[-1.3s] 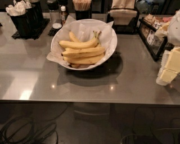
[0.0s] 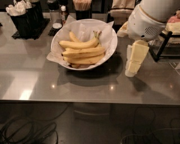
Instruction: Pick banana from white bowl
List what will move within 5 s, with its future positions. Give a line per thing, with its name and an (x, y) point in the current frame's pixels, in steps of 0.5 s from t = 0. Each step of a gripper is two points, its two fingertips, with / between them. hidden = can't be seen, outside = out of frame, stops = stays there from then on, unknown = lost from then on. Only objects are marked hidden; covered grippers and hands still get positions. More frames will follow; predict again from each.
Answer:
bruised yellow banana: (84, 53) (84, 53) (84, 53) (84, 53) (84, 53) (84, 54) (85, 58) (87, 61) (89, 61) stops
robot gripper: (129, 75)/(120, 34) (118, 72)/(107, 35) (117, 70)/(107, 33) (110, 68)/(101, 36) (104, 67)/(96, 38) (98, 64)/(92, 42) (96, 59)/(92, 47) (94, 57)/(92, 48) (96, 58)/(92, 43) (96, 59)/(92, 42) (97, 61)/(93, 45)

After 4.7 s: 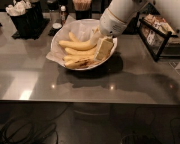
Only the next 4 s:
bruised yellow banana: (89, 61) (89, 61) (89, 61) (89, 61) (89, 61) (89, 61) (91, 60) (90, 55) (92, 55)
robot gripper: (96, 60)/(92, 43) (97, 61)/(94, 46) (98, 61)/(94, 47) (97, 61)/(94, 51) (97, 61)/(94, 53) (97, 61)/(94, 54) (99, 58)/(97, 51) (99, 54)/(97, 45) (100, 53)/(99, 44)

